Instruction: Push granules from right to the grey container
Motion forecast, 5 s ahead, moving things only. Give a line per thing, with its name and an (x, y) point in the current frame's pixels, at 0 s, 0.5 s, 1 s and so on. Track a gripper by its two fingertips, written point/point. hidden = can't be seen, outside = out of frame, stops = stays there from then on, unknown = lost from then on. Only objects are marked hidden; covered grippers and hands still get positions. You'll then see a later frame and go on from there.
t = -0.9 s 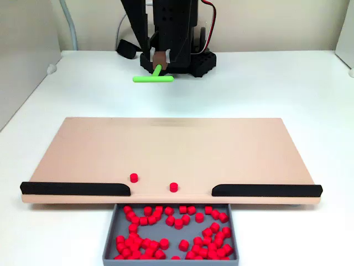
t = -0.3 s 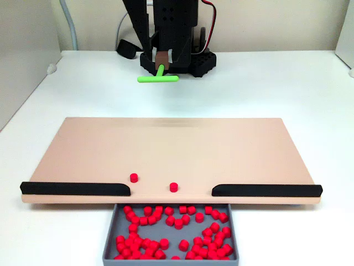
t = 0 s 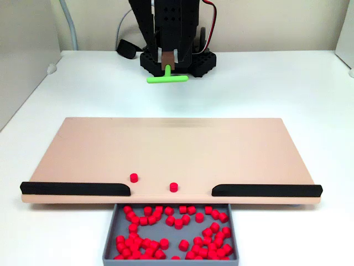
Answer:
green T-shaped pusher with brown handle: (168, 69) (170, 71) (174, 75) (177, 78) (171, 84) (131, 90) (94, 105) (82, 133) (86, 146) (90, 158) (98, 163)
gripper: (160, 58)/(166, 58) (162, 59)/(169, 60) (168, 61)/(175, 61) (169, 65)/(175, 65) (170, 69)/(176, 70) (111, 82)/(117, 80) (56, 99)/(61, 96) (51, 133)/(56, 130) (56, 147)/(60, 143) (62, 157)/(66, 152) (69, 162)/(73, 158)

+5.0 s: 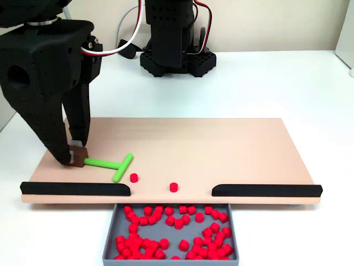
green T-shaped pusher with brown handle: (98, 163) (101, 163) (108, 166) (117, 168) (124, 172) (127, 174) (132, 177) (139, 179) (141, 181) (141, 180) (147, 143)
red cylindrical granule: (134, 178) (134, 178) (135, 178) (145, 181) (153, 183) (156, 186) (162, 188) (166, 212) (169, 218) (164, 218) (164, 217)
red cylindrical granule: (174, 187) (174, 187) (174, 187) (174, 187) (174, 187) (174, 187) (174, 187) (175, 188) (177, 195) (176, 214) (176, 218)
gripper: (69, 162)/(73, 158) (72, 163)/(77, 158) (79, 164)/(83, 160) (88, 166)/(92, 162) (96, 168)/(101, 163) (101, 168)/(106, 164) (106, 169)/(113, 164) (114, 169)/(120, 165) (117, 169)/(124, 166) (121, 169)/(128, 166) (141, 134)/(149, 134)

